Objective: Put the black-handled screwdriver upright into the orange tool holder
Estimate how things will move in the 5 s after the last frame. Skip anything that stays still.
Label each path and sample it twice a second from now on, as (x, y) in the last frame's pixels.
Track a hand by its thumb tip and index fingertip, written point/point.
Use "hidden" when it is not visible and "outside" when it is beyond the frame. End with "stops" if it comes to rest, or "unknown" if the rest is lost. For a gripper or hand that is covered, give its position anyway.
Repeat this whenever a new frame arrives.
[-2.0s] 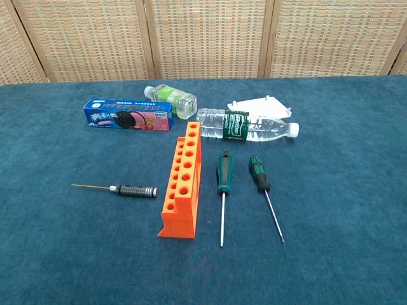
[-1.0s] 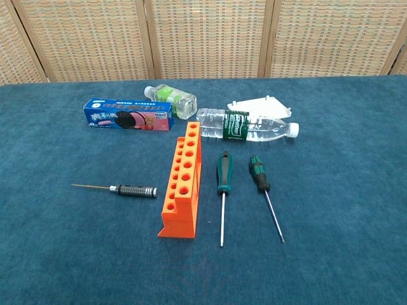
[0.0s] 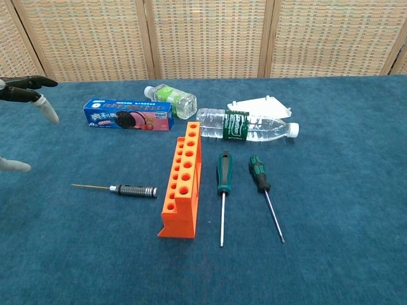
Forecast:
black-handled screwdriver: (123, 189) (123, 189) (123, 189) (123, 189) (123, 189) (123, 189) (123, 189) (127, 179) (129, 147) (124, 89) (153, 60)
five-fingered robot hand: (29, 168)/(57, 122) (77, 174)/(99, 138) (112, 188)/(127, 159) (135, 193)/(146, 170) (142, 193)/(150, 173) (146, 198)/(153, 180) (148, 201)/(154, 185) (151, 186)/(153, 172) (150, 146)/(146, 131) (140, 71)/(134, 59) (163, 29)/(154, 18)

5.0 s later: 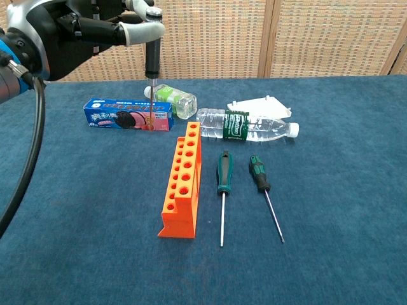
black-handled screwdriver: (153, 60) (186, 72) (194, 78) (196, 91) (195, 106) (194, 123) (191, 133) (190, 139) (190, 141) (191, 144) (190, 144)
five-fingered robot hand: (163, 29)/(154, 18) (198, 42)/(189, 32) (207, 50)/(197, 41) (209, 63)/(199, 55) (208, 79)/(199, 70) (206, 99)/(197, 89) (203, 110)/(195, 100) (202, 116)/(193, 105) (202, 119)/(193, 109) (202, 122)/(193, 112) (201, 123)/(192, 112)

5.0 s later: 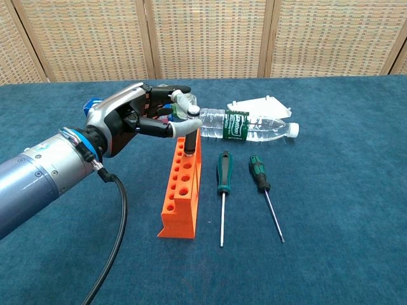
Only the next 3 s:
five-fingered robot hand: (201, 123)/(192, 112) (198, 123)/(189, 112) (199, 123)/(194, 106) (196, 130)/(195, 98) (173, 78)/(172, 32) (55, 118)/(65, 46) outside

